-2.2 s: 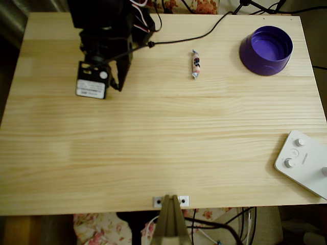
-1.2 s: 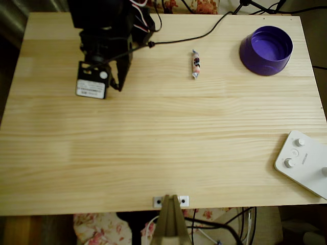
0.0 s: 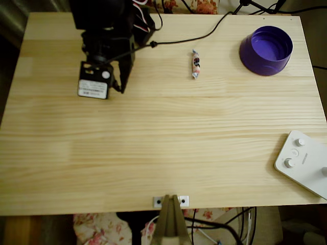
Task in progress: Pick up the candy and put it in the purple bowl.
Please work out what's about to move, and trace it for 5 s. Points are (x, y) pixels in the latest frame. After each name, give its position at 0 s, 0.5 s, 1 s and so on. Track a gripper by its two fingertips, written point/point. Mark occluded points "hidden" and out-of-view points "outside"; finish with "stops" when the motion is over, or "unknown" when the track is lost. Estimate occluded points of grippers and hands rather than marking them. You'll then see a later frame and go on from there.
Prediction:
gripper: (120, 93)/(120, 93) (125, 88)/(124, 88) (143, 73)/(142, 73) (187, 66)/(186, 66) (197, 52)/(196, 52) (194, 39)/(193, 39) (205, 44)/(201, 44) (207, 49)/(192, 49) (221, 51)/(199, 51) (217, 59)/(195, 58) (211, 62)/(189, 60)

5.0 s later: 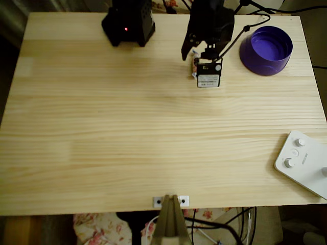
wrapped candy: (196, 64) (196, 64) (196, 64) (196, 64) (196, 64) (196, 64) (196, 64) (197, 64) (197, 63) (220, 53) (250, 41)
gripper: (211, 62)/(189, 60) (206, 64)/(185, 61) (207, 64)/(188, 61) (209, 62)/(199, 61) (205, 60)/(195, 59) (209, 62)/(195, 61) (206, 65)/(193, 63) (206, 65)/(200, 64) (204, 64)/(199, 63) (204, 61)/(200, 60) (222, 49)/(217, 51)

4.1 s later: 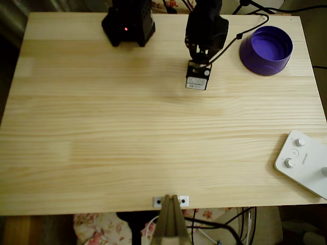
wrapped candy: (197, 63) (226, 51) (256, 39) (286, 27) (287, 26) (268, 45) (264, 48) stops
gripper: (204, 64)/(199, 63) (206, 60)/(201, 59) (234, 43)/(228, 45) (285, 24)/(280, 28) (291, 20)/(285, 24) (291, 19)/(278, 29) (284, 25)/(272, 34) (256, 49)/(255, 49) (171, 82)/(171, 82) (121, 97)/(121, 97) (112, 96)/(112, 96)

